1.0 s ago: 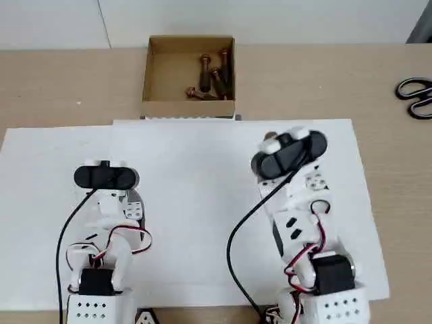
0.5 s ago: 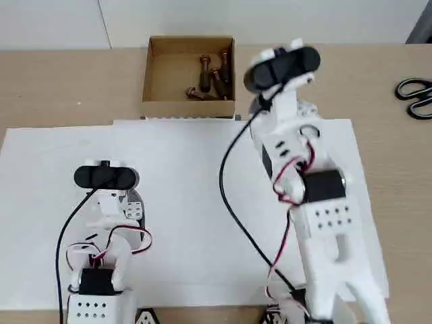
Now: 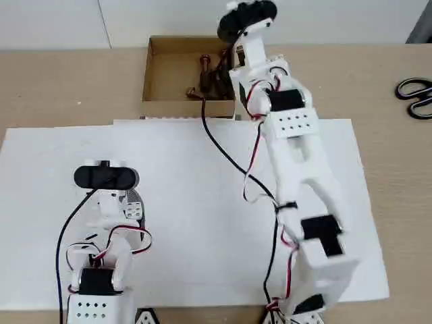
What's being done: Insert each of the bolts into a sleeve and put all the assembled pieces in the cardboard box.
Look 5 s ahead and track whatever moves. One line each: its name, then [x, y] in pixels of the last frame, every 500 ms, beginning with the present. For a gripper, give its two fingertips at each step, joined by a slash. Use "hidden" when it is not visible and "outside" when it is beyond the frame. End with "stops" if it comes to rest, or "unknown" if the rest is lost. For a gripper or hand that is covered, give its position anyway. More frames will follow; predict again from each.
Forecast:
bolt assembled in dark sleeve: [242, 65] hidden hidden hidden [211, 78] stops
right gripper: [238, 67]/[248, 63] [222, 72]/[234, 66] [207, 77]/[220, 68] [204, 69]/[219, 59] [216, 68]/[231, 59] [263, 81]/[280, 74] [307, 118]/[325, 117] [302, 142]/[317, 141] [297, 165]/[310, 165] [295, 180]/[305, 179] [295, 180]/[304, 180]

